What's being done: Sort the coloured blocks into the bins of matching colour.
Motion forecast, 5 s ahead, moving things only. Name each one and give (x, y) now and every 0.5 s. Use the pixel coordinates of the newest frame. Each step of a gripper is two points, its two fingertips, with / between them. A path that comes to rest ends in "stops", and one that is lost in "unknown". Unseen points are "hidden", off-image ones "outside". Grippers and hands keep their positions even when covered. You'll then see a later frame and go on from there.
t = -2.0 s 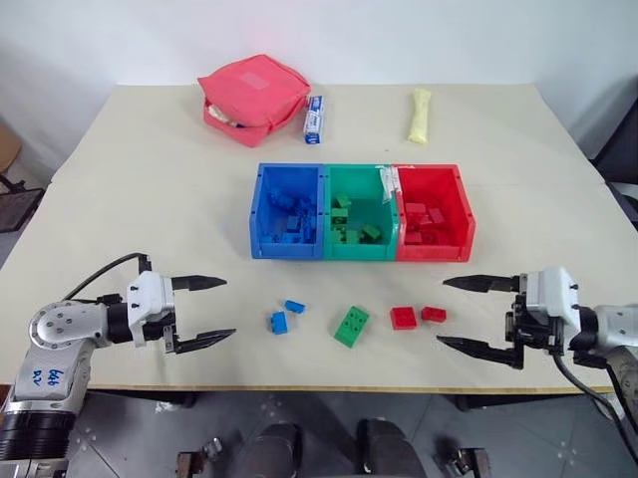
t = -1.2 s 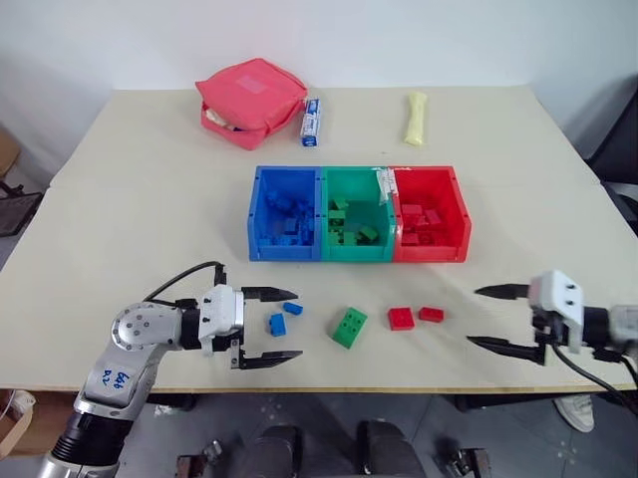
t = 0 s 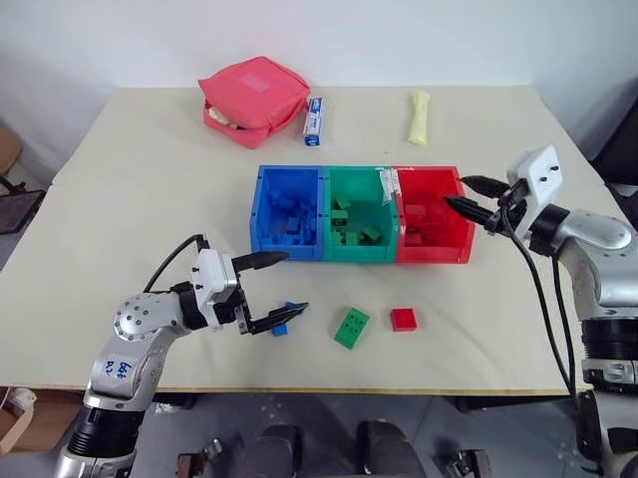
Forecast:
square red block: (404, 320) (404, 320) (404, 320) (416, 275) (431, 215) (423, 221) (417, 220) (417, 220) hidden hidden hidden
large green block: (352, 329) (352, 329) (352, 329) (351, 329) (351, 329) (350, 328) (347, 328) (348, 308) (350, 260) (362, 211) (361, 213)
left gripper: (290, 254)/(309, 304) (293, 275)/(303, 328) (290, 298)/(292, 352) (292, 291)/(299, 343) (290, 269)/(304, 318) (278, 266)/(293, 312) (268, 283)/(277, 333) (265, 285)/(275, 335) (261, 260)/(280, 306) (265, 258)/(284, 299) (278, 270)/(293, 312)
right gripper: (461, 179)/(444, 198) (492, 237)/(470, 280) (421, 301)/(420, 348) (411, 264)/(404, 287) (445, 190)/(422, 214) (446, 215)/(427, 253) (397, 285)/(404, 331) (343, 282)/(358, 322) (356, 248)/(355, 276) (384, 221)/(377, 250) (402, 250)/(396, 287)

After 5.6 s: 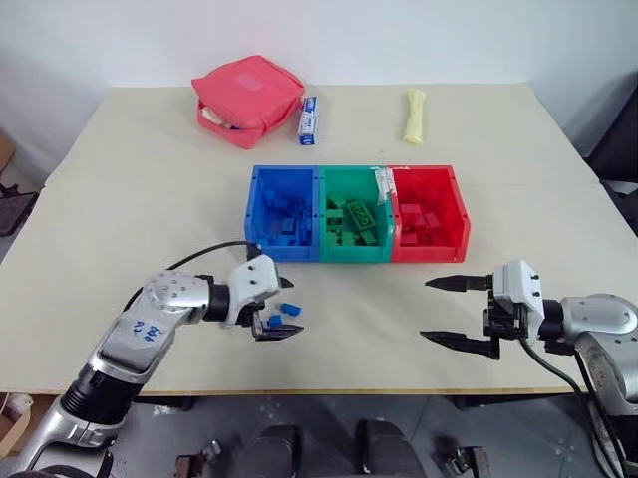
narrow blue block: (290, 309) (300, 273) (311, 229) (293, 208) (288, 225) stops
wider blue block: (274, 326) (276, 318) (276, 308) (274, 308) (272, 309) (274, 309) (278, 312) (304, 324) (300, 323) (302, 318) (305, 312)
left gripper: (294, 286)/(304, 328) (303, 259)/(312, 287) (312, 221)/(320, 233) (290, 196)/(302, 208) (239, 244)/(251, 277) (231, 279)/(237, 325) (281, 286)/(279, 318) (291, 267)/(292, 274) (289, 266)/(292, 282) (294, 285)/(298, 299) (299, 304)/(303, 315)
right gripper: (424, 284)/(419, 333) (441, 271)/(425, 316) (462, 258)/(434, 298) (467, 238)/(435, 277) (442, 236)/(418, 280) (424, 256)/(406, 301) (427, 275)/(410, 320) (454, 257)/(424, 298) (478, 238)/(445, 279) (462, 260)/(439, 307) (446, 282)/(433, 336)

